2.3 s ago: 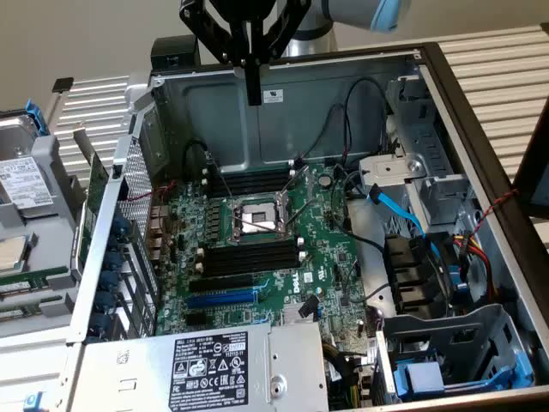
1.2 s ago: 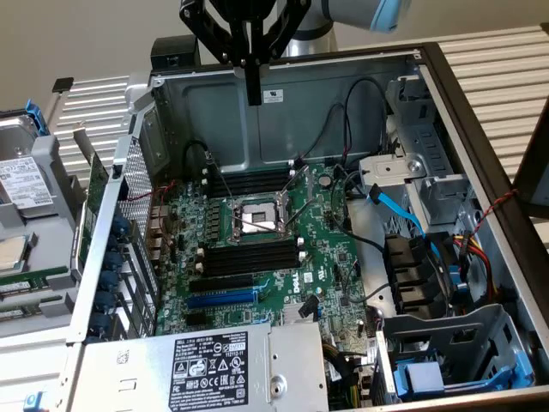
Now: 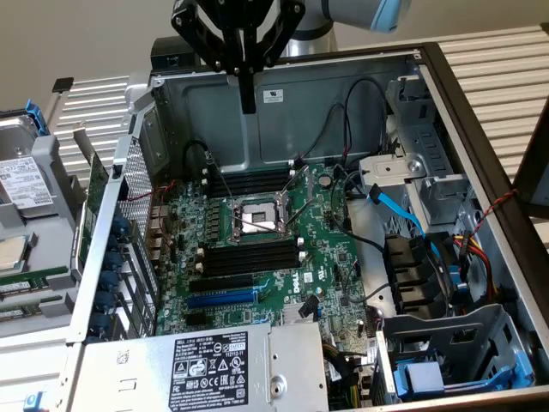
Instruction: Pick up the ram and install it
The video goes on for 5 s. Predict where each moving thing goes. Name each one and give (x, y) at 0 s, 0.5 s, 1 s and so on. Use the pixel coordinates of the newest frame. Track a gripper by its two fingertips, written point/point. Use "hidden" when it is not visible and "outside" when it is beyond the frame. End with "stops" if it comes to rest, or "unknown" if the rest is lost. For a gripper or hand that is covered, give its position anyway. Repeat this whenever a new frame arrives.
black two-finger gripper: (246, 113)/(252, 113) (237, 118)/(244, 118) (227, 123)/(234, 123) (213, 130)/(220, 129) (198, 137)/(205, 136) (177, 145)/(183, 144) (154, 151)/(161, 150) (131, 156)/(138, 155) (108, 160)/(115, 159) (86, 164)/(93, 163) (63, 167)/(70, 166)

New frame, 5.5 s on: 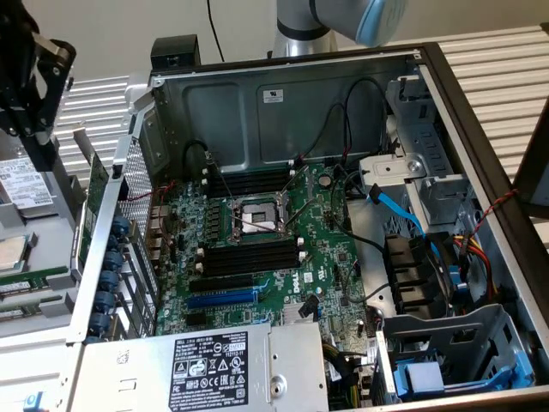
black two-finger gripper: (40, 171)/(48, 170) (20, 179)/(28, 178) (7, 184)/(11, 182) (0, 186)/(2, 185) outside outside outside outside outside outside outside

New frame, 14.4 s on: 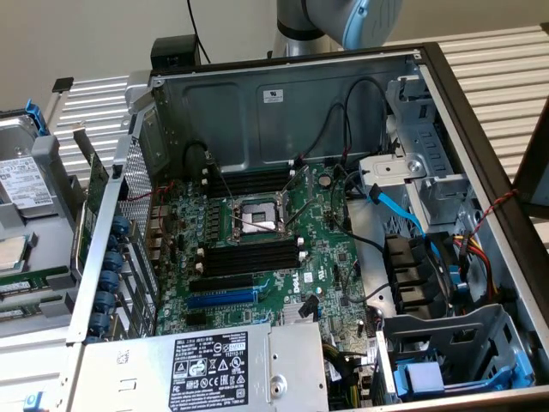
black two-finger gripper: outside outside (0, 263)/(2, 247) (0, 268)/(5, 252) (4, 270)/(9, 256) (7, 275)/(13, 260) (10, 283)/(17, 265) (13, 292)/(20, 272) (16, 298)/(24, 282) (18, 303)/(26, 288) (20, 306)/(28, 291)

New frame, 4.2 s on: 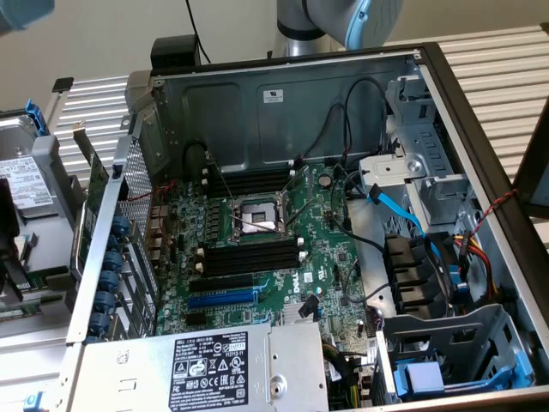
green RAM stick: (17, 310) (17, 310) (17, 310) (17, 310) (17, 310) (17, 310) (17, 312) (16, 306) (15, 295) (13, 282) (11, 269)
black two-finger gripper: (17, 300)/(25, 286) (19, 304)/(27, 289) (21, 308)/(28, 293) (23, 312)/(30, 296) (25, 312)/(30, 300) (27, 312)/(30, 305) (25, 312)/(29, 306) (21, 305)/(25, 300) (15, 294)/(19, 289) (9, 281)/(11, 276) (3, 267)/(4, 262)

